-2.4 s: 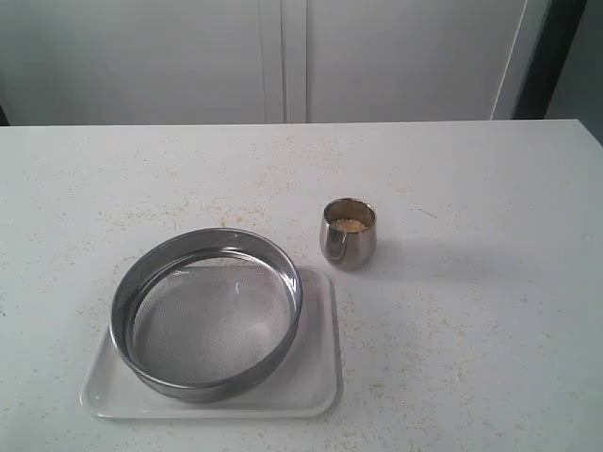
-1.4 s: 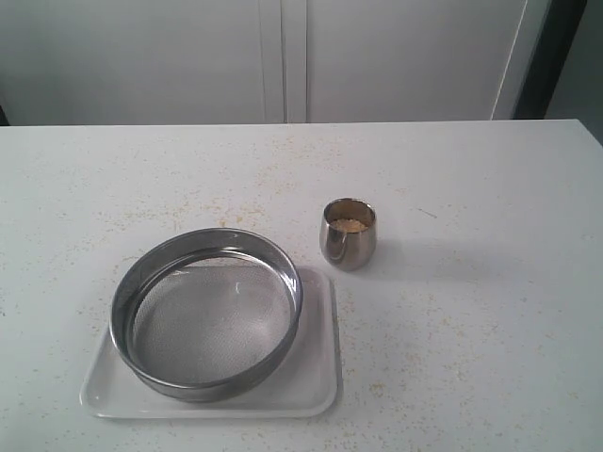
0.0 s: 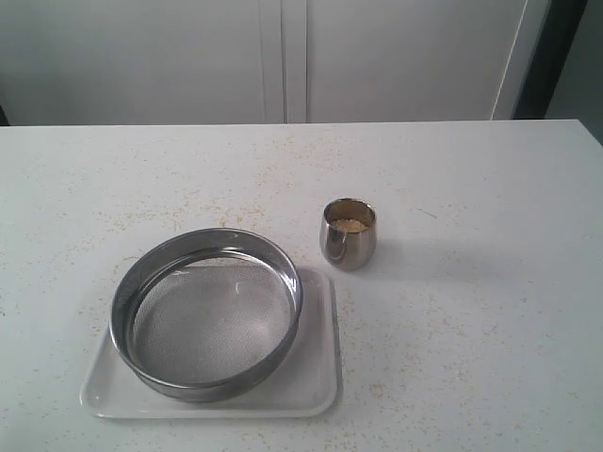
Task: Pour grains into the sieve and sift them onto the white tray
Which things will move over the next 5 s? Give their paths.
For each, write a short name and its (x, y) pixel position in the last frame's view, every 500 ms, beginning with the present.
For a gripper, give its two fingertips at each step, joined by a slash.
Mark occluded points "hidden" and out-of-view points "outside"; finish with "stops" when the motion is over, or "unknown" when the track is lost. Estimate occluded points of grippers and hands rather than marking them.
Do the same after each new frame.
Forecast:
robot's right gripper: outside outside (516, 197)/(516, 197) (429, 251)/(430, 251) (371, 284)/(411, 248) (363, 251)/(403, 218) (330, 253)/(370, 214) (328, 251)/(367, 215) (309, 243)/(348, 206) (312, 244)/(352, 210) (312, 239)/(352, 207)

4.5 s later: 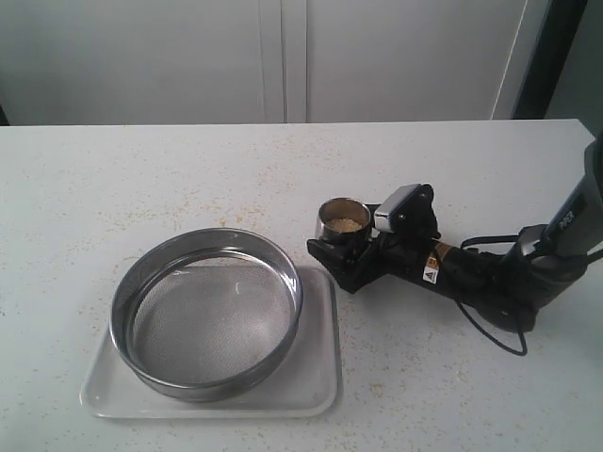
small steel cup: (344, 234) (346, 231) (349, 227) (351, 216) (360, 173) (369, 129) (341, 150) (303, 188) (267, 221) (262, 236) (265, 244)
yellow and white grains: (344, 229) (346, 226) (349, 223) (352, 213) (361, 169) (371, 125) (341, 144) (301, 179) (259, 212) (249, 236) (248, 263)
robot's right gripper: (312, 244)/(352, 210) (312, 239)/(352, 207) (316, 236)/(349, 210) (318, 232)/(352, 207) (321, 191)/(359, 162) (323, 135)/(366, 105) (320, 131)/(365, 96) (278, 190)/(326, 148) (241, 249)/(286, 200) (242, 262)/(273, 200) (261, 273)/(270, 207)

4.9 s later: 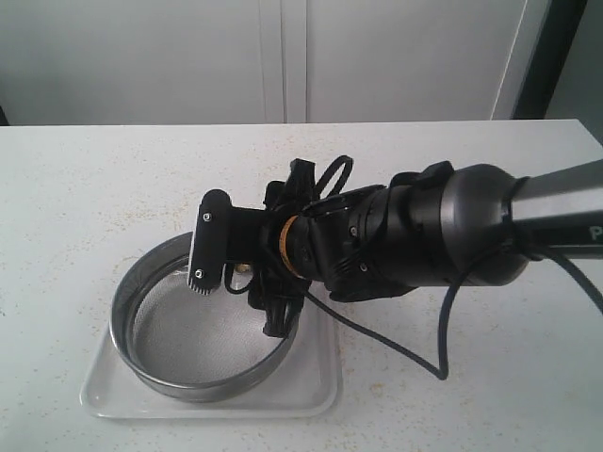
small steel cup: (266, 247) (263, 235) (262, 239) (260, 243) (254, 246) (250, 215) (248, 212) (239, 216) (245, 222) (237, 231) (226, 239)
yellow and white grains: (248, 263) hidden hidden hidden (230, 330) (223, 330) (222, 329) (218, 332) (211, 338) stops
robot's right gripper: (259, 279)/(271, 212) (263, 262)/(264, 195) (269, 255)/(257, 190) (262, 261)/(243, 198) (262, 274)/(236, 214) (258, 242)/(233, 182) (258, 236)/(230, 177) (256, 233)/(214, 181) (280, 230)/(233, 186) (260, 240)/(206, 200) (248, 249)/(194, 208)

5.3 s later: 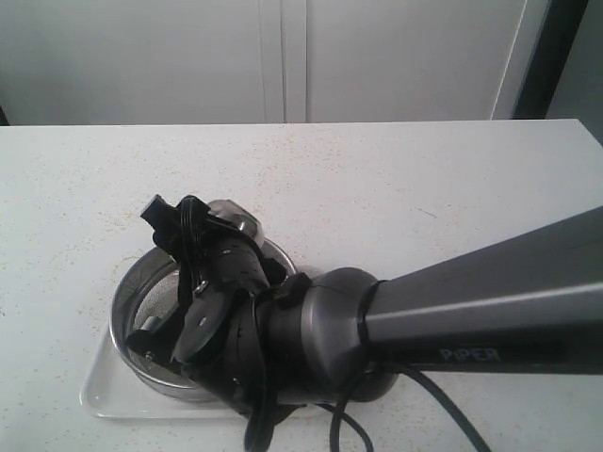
small steel cup: (221, 243) (210, 249) (198, 246) (193, 265) (201, 240) (225, 203) (251, 185) (311, 153) (378, 126) (419, 121) (430, 125)
robot's right gripper: (243, 254)/(189, 211) (230, 265)/(181, 214) (207, 280)/(192, 202) (181, 314)/(183, 231) (178, 271)/(204, 193) (212, 255)/(248, 186) (226, 225)/(273, 168) (256, 170)/(306, 135) (337, 134)/(386, 114) (366, 135)/(411, 110) (377, 146)/(423, 121)

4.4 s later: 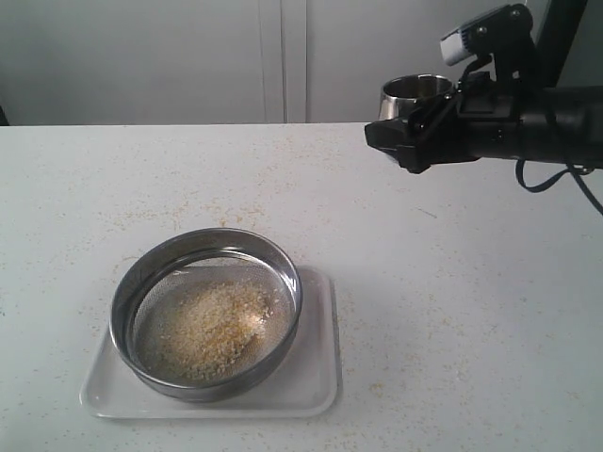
small steel cup: (417, 121) (428, 124) (438, 128) (441, 127) (443, 124) (442, 127) (431, 157) (432, 179) (441, 194) (444, 201) (443, 202)
robot's right gripper: (366, 135)/(413, 111) (362, 145)/(406, 119) (396, 141)/(446, 122) (397, 134)/(448, 117) (402, 119)/(455, 110) (408, 127)/(468, 126) (387, 155)/(440, 151) (409, 188)/(460, 185) (414, 190)/(464, 191) (412, 192)/(462, 192) (405, 195)/(469, 196)

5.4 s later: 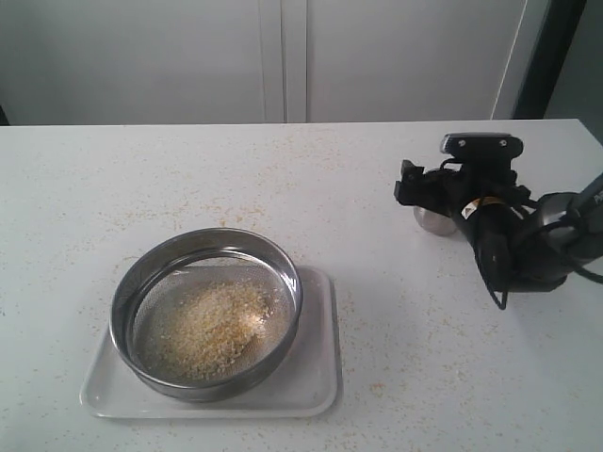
robot's right gripper: (407, 165)/(473, 166) (418, 117)/(477, 120) (456, 116)/(457, 116) (471, 129)/(471, 129) (500, 157)/(500, 157) (541, 192)/(541, 192) outside outside stops

